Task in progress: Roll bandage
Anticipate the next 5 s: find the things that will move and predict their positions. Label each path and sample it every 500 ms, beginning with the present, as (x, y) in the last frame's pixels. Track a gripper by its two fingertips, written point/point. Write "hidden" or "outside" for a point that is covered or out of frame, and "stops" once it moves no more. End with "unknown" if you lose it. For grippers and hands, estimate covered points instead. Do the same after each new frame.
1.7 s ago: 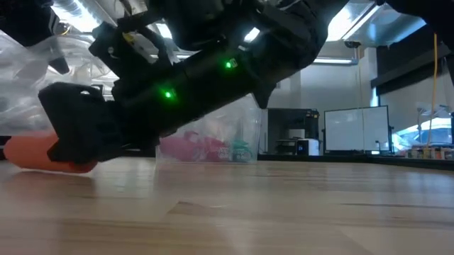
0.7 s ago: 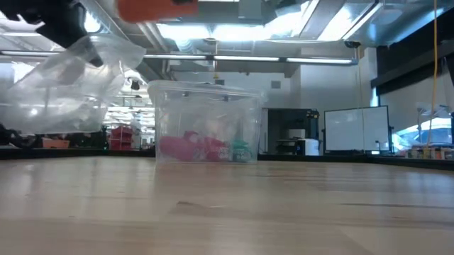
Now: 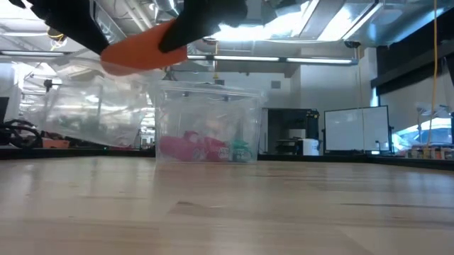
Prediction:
orange bandage roll: (144, 51) (140, 75) (130, 71) (125, 57) (131, 38) (123, 46) (115, 48) (120, 58) (125, 65) stops
clear plastic zip bag: (94, 103) (95, 87) (90, 61) (87, 40) (87, 29) (83, 34) (76, 35) (77, 57) (89, 68) (91, 59) (90, 58)
robot's left gripper: (120, 58)/(120, 58) (133, 50)/(133, 50) (136, 52)/(136, 52) (151, 28)/(151, 28) (140, 36)/(140, 36) (156, 19)/(156, 18) (132, 19)/(129, 7) (105, 20)/(99, 8) (100, 49)/(85, 49) (111, 30)/(100, 32) (121, 14)/(110, 13)
robot's right gripper: (162, 50)/(163, 49) (157, 78)/(158, 77) (146, 56)/(149, 55) (125, 49)/(131, 50) (143, 33)/(148, 33) (124, 39)/(129, 40) (130, 51)/(134, 52) (132, 56)/(137, 57) (134, 62)/(139, 64) stops

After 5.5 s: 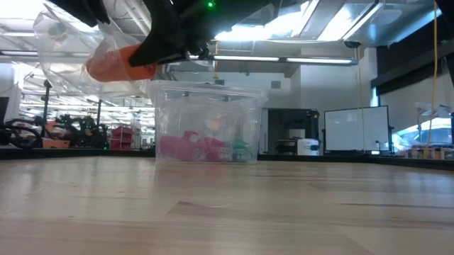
orange bandage roll: (122, 64) (122, 63) (94, 43) (99, 73) (124, 96) (154, 116) (174, 128) (176, 127) (180, 127) (189, 127) (193, 127)
clear plastic zip bag: (89, 57) (89, 55) (89, 37) (89, 50) (113, 70) (143, 92) (162, 105) (165, 105) (168, 105) (173, 105) (176, 105)
robot's left gripper: (109, 25)/(98, 27) (113, 34)/(108, 35) (137, 7)/(137, 7) outside (123, 14)/(123, 14) (138, 32)/(138, 32) (156, 37)/(155, 37) stops
robot's right gripper: (133, 62)/(138, 63) (133, 61)/(137, 62) (113, 40)/(117, 42) (102, 55)/(112, 61) (167, 13)/(171, 35) (222, 15)/(210, 37) (164, 19)/(171, 34) (164, 22)/(170, 39) (162, 39)/(169, 51) stops

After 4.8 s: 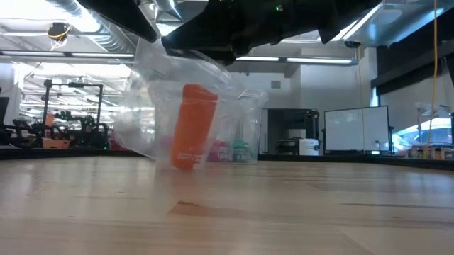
robot's left gripper: (157, 40)/(157, 39) (157, 40)/(157, 39) (157, 40)/(157, 39) (158, 40)/(157, 39) (157, 40)/(156, 39) (157, 40)/(157, 39) (157, 40)/(156, 39) (158, 41)/(157, 39) (142, 25)/(140, 18) (128, 46)/(124, 37) (158, 47)/(155, 42)
robot's right gripper: (163, 41)/(167, 50) (162, 37)/(168, 51) (172, 46)/(175, 54) (188, 22)/(189, 29) (178, 41)/(181, 49) (176, 19)/(178, 33) (172, 55)/(175, 61) stops

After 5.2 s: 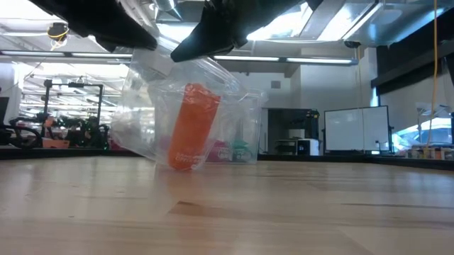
orange bandage roll: (193, 127) (194, 127) (194, 127) (194, 127) (194, 129) (192, 128) (190, 129) (190, 127) (160, 133) (148, 135) (145, 135)
clear plastic zip bag: (175, 103) (175, 105) (175, 104) (175, 105) (174, 105) (171, 105) (170, 106) (174, 106) (153, 108) (141, 108) (138, 108)
robot's right gripper: (173, 58)/(173, 58) (178, 49)/(179, 51) (176, 10)/(178, 21) (154, 25)/(158, 36) (153, 26)/(155, 29) (153, 34)/(154, 36) (152, 34)/(155, 38) (157, 44)/(157, 45) (172, 65)/(172, 66) stops

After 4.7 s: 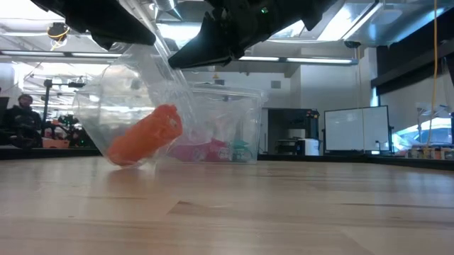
orange bandage roll: (145, 135) (148, 134) (150, 133) (146, 135) (146, 135) (146, 135) (147, 135) (143, 129) (141, 127) (141, 130) (119, 139)
clear plastic zip bag: (138, 108) (140, 105) (140, 103) (137, 103) (136, 103) (137, 104) (139, 106) (138, 102) (135, 100) (134, 101) (116, 110)
robot's left gripper: (156, 41)/(156, 41) (156, 41)/(156, 41) (154, 27)/(154, 27) (151, 33)/(151, 33) (153, 30)/(151, 24) (159, 36)/(158, 25) (168, 52)/(167, 45) (177, 50)/(177, 50) (173, 31)/(173, 31) (166, 41)/(166, 41) (149, 53)/(149, 53)
robot's right gripper: (171, 63)/(171, 65) (171, 63)/(171, 65) (176, 59)/(176, 61) (178, 64)/(178, 65) (178, 64)/(178, 65) (177, 63)/(178, 65) (178, 65)/(178, 66) (181, 70)/(182, 72) (207, 101)/(207, 102) (219, 99)/(219, 101) (228, 55)/(225, 58)

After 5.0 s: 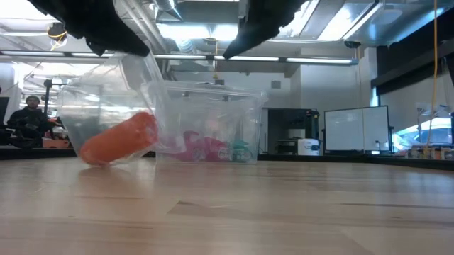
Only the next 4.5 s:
orange bandage roll: (119, 139) (116, 141) (102, 145) (103, 145) (103, 145) (114, 140) (138, 119) (191, 61) (217, 55) (218, 55)
clear plastic zip bag: (116, 110) (114, 114) (105, 120) (104, 120) (104, 120) (113, 114) (134, 92) (180, 40) (206, 38) (208, 39)
clear lid with black handle: (208, 91) (208, 91) (207, 91) (204, 89) (202, 81) (243, 58) (311, 47) (360, 120) (355, 169) (355, 169)
robot's left gripper: (149, 53)/(149, 53) (155, 61)/(155, 61) (149, 75)/(149, 75) (149, 75)/(149, 75) (149, 75)/(149, 75) (149, 75)/(149, 75) (162, 40)/(162, 40) outside outside outside
robot's right gripper: (228, 55)/(225, 58) (219, 62)/(219, 66) (211, 76)/(211, 79) (201, 89)/(202, 91) (202, 90)/(202, 90) (222, 45)/(223, 46) (297, 31)/(296, 32) (329, 121)/(327, 122) (352, 128)/(346, 132) outside

